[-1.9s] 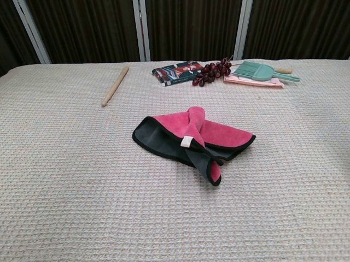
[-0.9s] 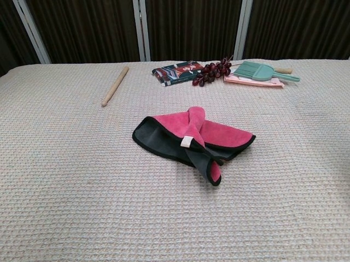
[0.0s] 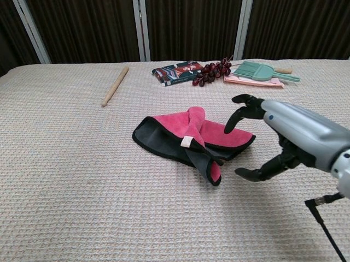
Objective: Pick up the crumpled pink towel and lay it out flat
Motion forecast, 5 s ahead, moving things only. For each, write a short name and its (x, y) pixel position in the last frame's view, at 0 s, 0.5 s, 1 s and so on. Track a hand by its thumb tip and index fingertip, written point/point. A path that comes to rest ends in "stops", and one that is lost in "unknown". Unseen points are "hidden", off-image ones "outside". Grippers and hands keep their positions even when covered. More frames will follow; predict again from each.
pink towel with dark backing: (192, 140) (192, 140) (193, 141) (193, 140) (193, 140) (193, 140) (193, 140) (193, 135) (201, 113) (204, 83) (185, 63)
right robot hand: (236, 171)/(226, 132) (207, 169)/(230, 133) (210, 162)/(236, 129) (220, 158)/(228, 125) (227, 154)/(224, 130) (227, 150)/(229, 144) (227, 144)/(230, 140) (230, 106)/(234, 103) outside outside outside

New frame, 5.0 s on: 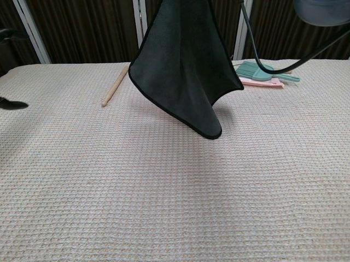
pink towel with dark backing: (185, 63) (178, 65) (179, 66) (180, 66) (180, 67) (183, 65) (193, 56) (201, 43) (203, 58) (198, 83) (194, 100)
left robot hand: (28, 105)/(27, 38) (80, 47)/(77, 11) (110, 59)/(107, 44) (132, 72)/(131, 59) (135, 75)/(133, 63) (135, 62)/(135, 53) (139, 10)/(138, 2) outside (170, 34)/(168, 23) (147, 60)/(148, 50) (120, 94)/(123, 86)
right robot hand: outside outside outside outside outside outside outside outside (255, 14)/(258, 9) (265, 40)/(269, 36) (285, 75)/(289, 70)

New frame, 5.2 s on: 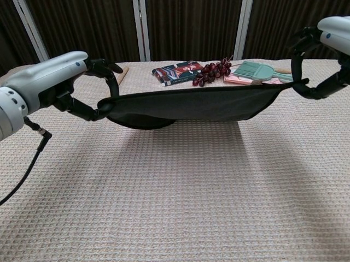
pink towel with dark backing: (193, 106) (197, 119) (197, 126) (200, 136) (203, 143) (201, 148) (194, 136) (184, 120) (176, 88) (176, 69) (186, 54)
left robot hand: (112, 105)/(115, 98) (107, 131)/(112, 122) (104, 140)/(109, 132) (131, 147)/(135, 137) (141, 159)/(144, 149) (128, 165)/(133, 154) (98, 138)/(105, 127) (86, 93)/(91, 84) (95, 39)/(98, 26) outside outside
right robot hand: (294, 86)/(297, 81) (318, 99)/(323, 95) (325, 108)/(330, 104) (326, 114)/(331, 110) (325, 116)/(330, 112) (327, 120)/(332, 116) (327, 122)/(332, 118) (312, 103)/(316, 98) (268, 40)/(272, 35) (238, 6)/(242, 1) outside

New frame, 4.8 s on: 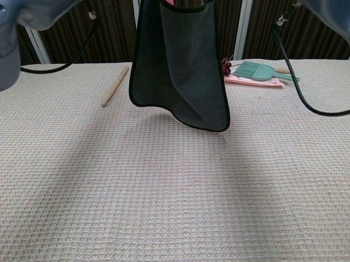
pink towel with dark backing: (180, 63) (194, 40) (193, 56) (189, 75) (193, 76) (199, 83) (204, 100) (205, 114) (201, 128) (198, 142) (198, 152)
left robot hand: outside outside (178, 11)/(177, 2) (156, 28)/(159, 17) (153, 29)/(157, 18) (160, 42)/(165, 32) (158, 79)/(164, 69) (139, 118)/(145, 107) (127, 148)/(133, 138) (125, 175)/(132, 165) (132, 197)/(139, 187)
right robot hand: outside outside (221, 0)/(224, 0) (253, 21)/(257, 17) (277, 20)/(281, 16) (295, 25)/(299, 20) (310, 47)/(315, 42) (321, 85)/(325, 81) (327, 115)/(332, 110) (328, 145)/(333, 140) (330, 164)/(334, 160)

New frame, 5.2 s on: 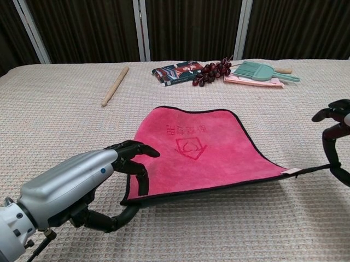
pink towel with dark backing: (199, 155) (204, 160) (209, 163) (216, 166) (222, 170) (228, 180) (231, 183) stops
left robot hand: (136, 206)/(143, 195) (149, 215)/(155, 205) (164, 220)/(170, 212) (173, 230)/(178, 219) (185, 237)/(191, 223) (184, 260)/(198, 230) (165, 248)/(195, 194) (129, 183)/(152, 158) (114, 152)/(136, 140) (128, 155)/(150, 137) (132, 168)/(155, 151)
right robot hand: (331, 169)/(335, 165) (339, 171)/(342, 166) (348, 167)/(349, 162) (349, 163)/(349, 158) (349, 165)/(349, 152) (349, 169)/(346, 123) (349, 158)/(341, 104) outside outside (349, 145)/(346, 88) (349, 146)/(345, 90)

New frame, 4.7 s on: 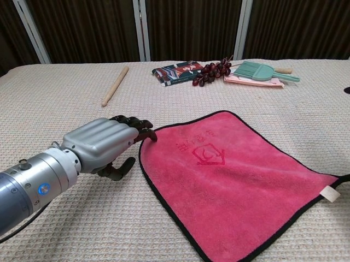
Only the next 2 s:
pink towel with dark backing: (231, 183) (230, 183) (222, 184) stops
left robot hand: (133, 158)/(156, 140) (131, 174)/(154, 158) (117, 172)/(141, 154) (111, 173)/(140, 118) (30, 155)/(54, 78)
right robot hand: (349, 146)/(345, 90) (349, 146)/(345, 91) (349, 149)/(340, 93) (349, 147)/(342, 90) (349, 152)/(334, 96)

